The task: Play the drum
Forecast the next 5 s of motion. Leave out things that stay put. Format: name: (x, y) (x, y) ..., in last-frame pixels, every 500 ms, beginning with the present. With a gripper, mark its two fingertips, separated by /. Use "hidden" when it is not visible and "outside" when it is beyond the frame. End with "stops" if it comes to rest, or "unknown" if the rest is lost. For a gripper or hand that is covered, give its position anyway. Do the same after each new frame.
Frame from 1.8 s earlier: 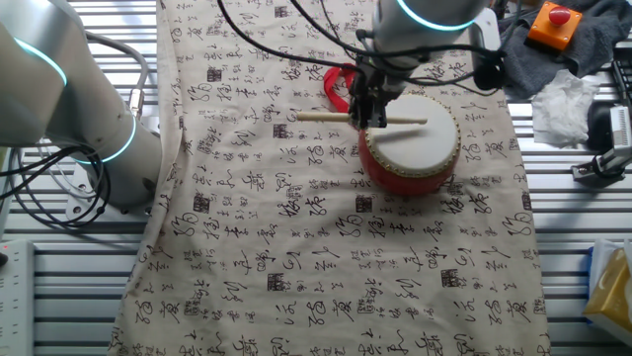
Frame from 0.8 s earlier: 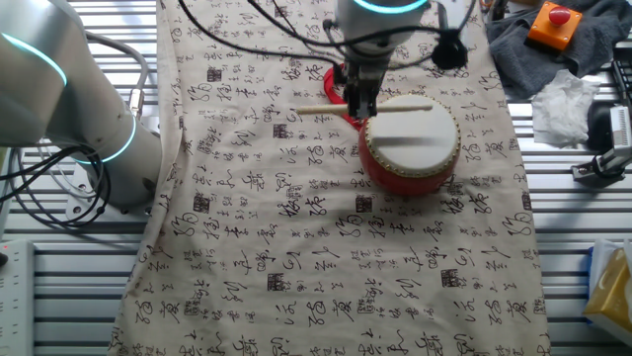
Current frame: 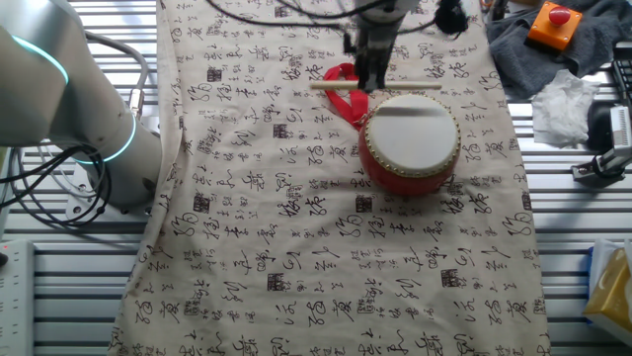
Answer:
wooden drumstick: (375, 85) (381, 76) (381, 77) (381, 76) (380, 75) (379, 74) (379, 74) (388, 53) (396, 32) (399, 17) (396, 10)
gripper: (367, 79)/(367, 85) (370, 73)/(370, 79) (371, 73)/(371, 78) (368, 73)/(369, 79) (368, 74)/(370, 79) (369, 74)/(372, 79) (368, 74)/(371, 79) (381, 58)/(383, 63) (390, 29)/(392, 34) (390, 16)/(391, 21) (385, 10)/(386, 15)

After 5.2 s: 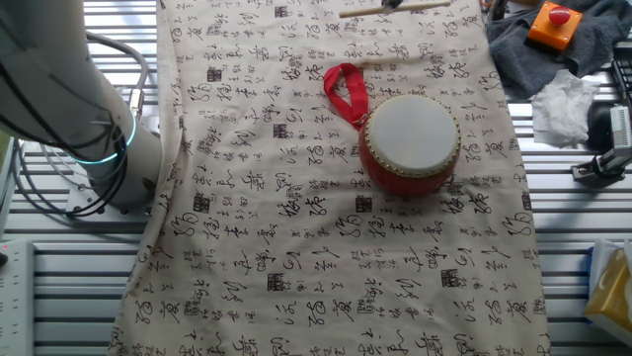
wooden drumstick: (394, 9) (393, 9) (393, 9) (393, 9) (392, 9) (390, 13) (386, 24) (374, 34) (369, 41) stops
gripper: (384, 11)/(385, 15) (384, 11)/(385, 15) (383, 10)/(384, 14) (383, 10)/(384, 14) (383, 11)/(384, 15) (384, 11)/(385, 15) (374, 31)/(375, 35) (363, 38)/(364, 42) (361, 41)/(362, 45) (360, 40)/(362, 48) (357, 27)/(362, 47)

